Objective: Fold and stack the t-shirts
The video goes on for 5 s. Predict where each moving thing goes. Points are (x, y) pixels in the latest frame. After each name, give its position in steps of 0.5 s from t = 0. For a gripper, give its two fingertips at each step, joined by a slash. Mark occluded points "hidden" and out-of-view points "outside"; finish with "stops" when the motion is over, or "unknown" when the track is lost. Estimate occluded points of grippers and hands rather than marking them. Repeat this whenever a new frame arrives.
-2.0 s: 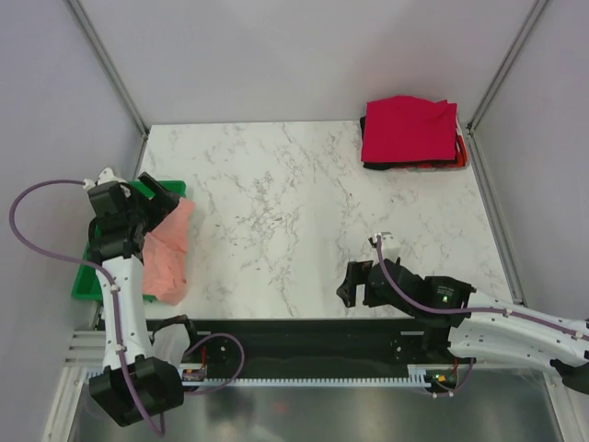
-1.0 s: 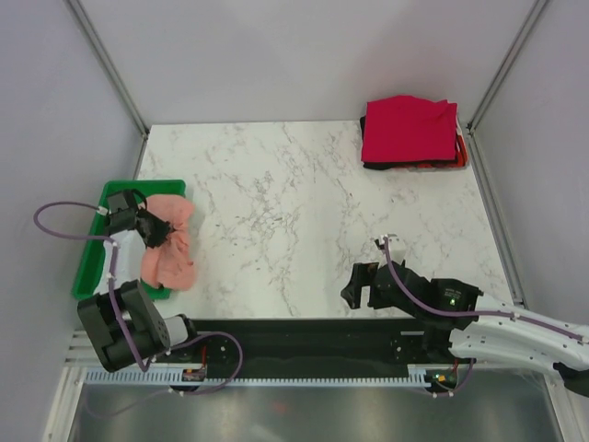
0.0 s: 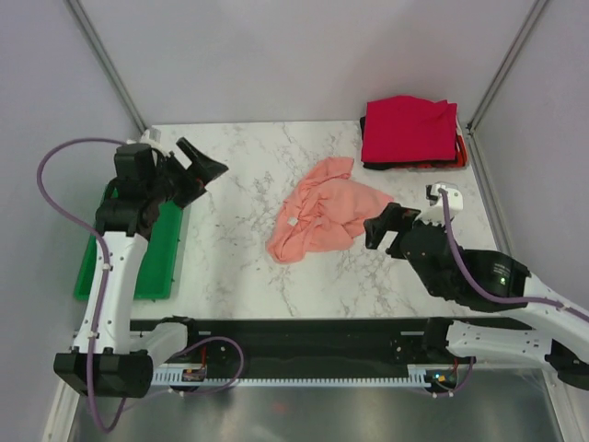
salmon pink t-shirt: (325, 213) (325, 213) (325, 213) (325, 213) (325, 213) (325, 213) (325, 213) (325, 211) (323, 208) (304, 222) (304, 222)
robot's left gripper: (207, 187)/(227, 167) (249, 230)/(269, 219) (267, 232)/(288, 226) (241, 240)/(263, 236) (230, 260)/(251, 255) (220, 258)/(244, 254) (218, 257)/(242, 253) (218, 257)/(242, 254) (213, 256)/(237, 252) (224, 264)/(248, 258) (232, 296)/(254, 289)
robot's right gripper: (365, 221)/(400, 226) (365, 224)/(392, 231) (327, 231)/(348, 236) (310, 226)/(328, 230) (308, 227)/(308, 227) (298, 218)/(325, 219) (312, 216)/(334, 215) (323, 221)/(323, 221) (243, 249)/(260, 244) (317, 237)/(348, 237) (353, 242)/(377, 246)

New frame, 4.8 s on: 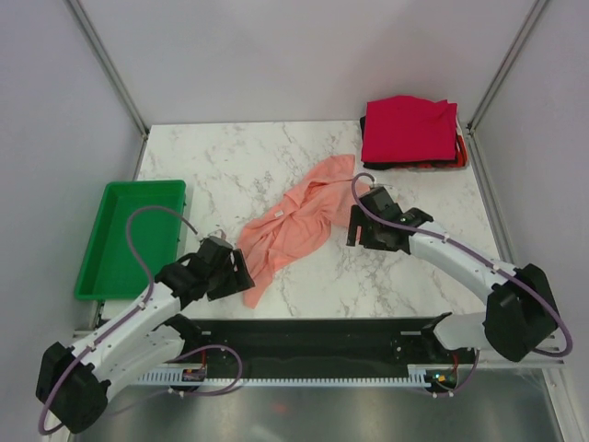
salmon pink t-shirt: (304, 222) (304, 222) (304, 222) (308, 215) (322, 208) (289, 236) (282, 283) (290, 311) stops
robot's left gripper: (230, 291)/(253, 284) (237, 293)/(257, 285) (251, 286)/(256, 284) (256, 278)/(256, 278) (216, 177)/(216, 177) (120, 136)/(120, 136) (223, 243)/(223, 243) (222, 253)/(222, 253) stops
robot's right gripper: (349, 241)/(376, 245) (343, 236)/(364, 238) (352, 232)/(354, 233) (358, 236)/(358, 236) (405, 170)/(405, 170) (523, 178)/(523, 178) (388, 259)/(417, 273) (336, 297)/(359, 296) (312, 279)/(335, 272) (328, 288)/(343, 282) (322, 295)/(337, 290)

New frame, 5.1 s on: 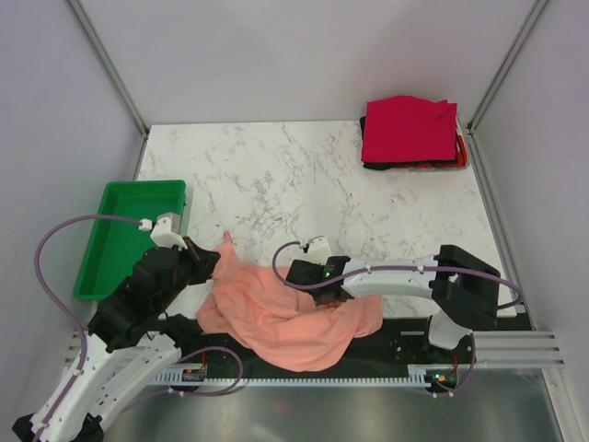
salmon pink t-shirt: (289, 311) (289, 309) (271, 239) (300, 223) (320, 245) (296, 250) (304, 244) (306, 241) (308, 209) stops
robot's left gripper: (218, 253)/(218, 253) (216, 252)/(216, 252) (179, 184)/(179, 184) (109, 177)/(109, 177) (100, 135)/(100, 135) (231, 125)/(253, 122) (223, 185)/(249, 175) (233, 226)/(255, 215) (243, 182)/(259, 169) (219, 193)/(242, 178) (212, 286)/(231, 271)
robot's right gripper: (323, 295)/(335, 290) (340, 289)/(340, 289) (372, 190)/(372, 190) (526, 168)/(526, 168) (535, 111)/(535, 111) (393, 160)/(423, 159) (375, 180)/(406, 181) (372, 211)/(399, 217) (371, 166)/(395, 174) (382, 159)/(409, 168) (394, 250)/(421, 264)

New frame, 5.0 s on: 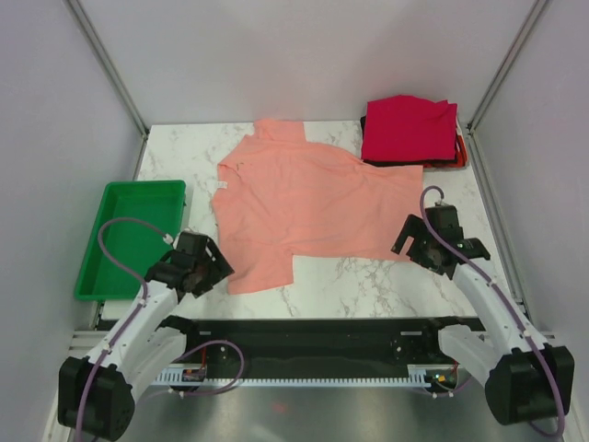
salmon pink t-shirt: (308, 205) (308, 205) (308, 205) (309, 207) (313, 205) (316, 204) (315, 204) (314, 203) (314, 203) (317, 198) (318, 213)
robot's left gripper: (211, 285)/(231, 270) (225, 283)/(239, 272) (231, 280)/(236, 276) (233, 274)/(234, 274) (222, 242)/(222, 242) (229, 203)/(229, 203) (228, 194)/(252, 181) (212, 237)/(234, 223) (209, 258)/(229, 241) (222, 233)/(222, 233) (211, 216)/(211, 216)
robot's right gripper: (393, 248)/(421, 262) (413, 250)/(436, 271) (418, 250)/(432, 266) (425, 257)/(425, 257) (444, 247)/(444, 247) (440, 234)/(440, 234) (420, 204)/(440, 225) (422, 237)/(441, 258) (426, 239)/(430, 245) (425, 237)/(425, 237) (439, 228)/(439, 228)

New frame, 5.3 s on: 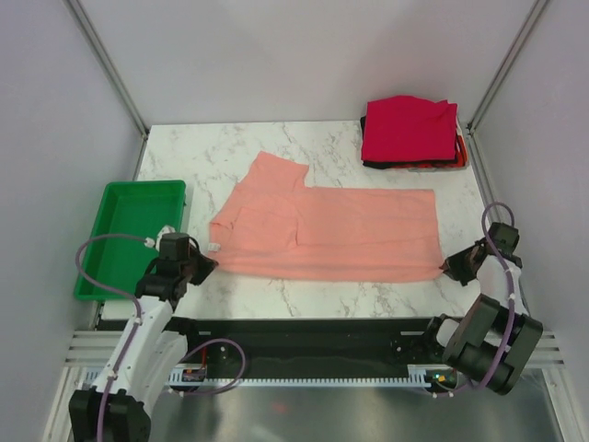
salmon pink t-shirt: (319, 228) (319, 237) (319, 237) (319, 237) (319, 237) (319, 237) (319, 238) (323, 242) (325, 249) (324, 255) (324, 256)
robot's left gripper: (214, 263)/(214, 263) (203, 276)/(215, 251) (212, 165)/(234, 149) (246, 154)/(263, 146) (252, 160)/(269, 152) (267, 161)/(272, 160) (266, 162)/(266, 162) (247, 166)/(247, 166) (230, 217)/(230, 217) (224, 236)/(224, 236) (208, 257)/(225, 246)
robot's right gripper: (442, 268)/(442, 268) (444, 254)/(456, 284) (433, 196)/(455, 215) (422, 191)/(437, 201) (426, 195)/(437, 201) (429, 196)/(429, 196) (428, 196)/(428, 196) (423, 205)/(423, 205) (432, 212)/(432, 212) (440, 230)/(440, 230) (429, 229)/(450, 250)

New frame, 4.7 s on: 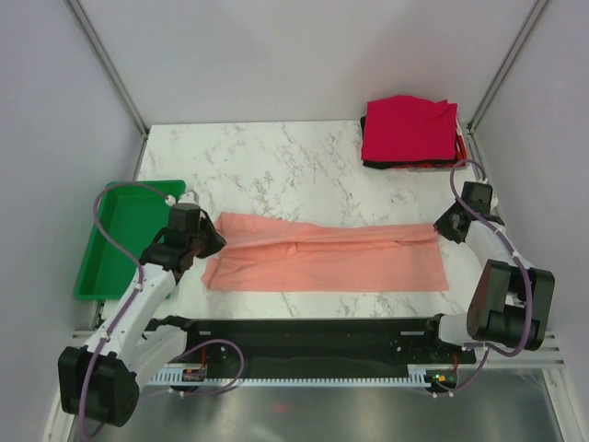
salmon pink t-shirt: (324, 256) (324, 256) (322, 256) (297, 255) (291, 255) (291, 255) (301, 234) (305, 220) (307, 211) stops
robot's left gripper: (223, 241)/(223, 241) (204, 262)/(223, 247) (226, 272)/(245, 262) (247, 194)/(265, 184) (244, 138)/(269, 125) (212, 213)/(239, 203) (208, 237)/(236, 230) (209, 240)/(236, 233) (231, 252)/(256, 248) (260, 292)/(283, 288) (277, 293)/(294, 288)
robot's right gripper: (438, 229)/(438, 229) (436, 222)/(455, 245) (386, 231)/(409, 247) (297, 290)/(322, 298) (268, 263)/(300, 262) (269, 227)/(294, 222) (279, 166)/(300, 173) (282, 150)/(303, 160) (299, 169)/(324, 177) (358, 273)/(380, 279) (346, 278)/(359, 282)

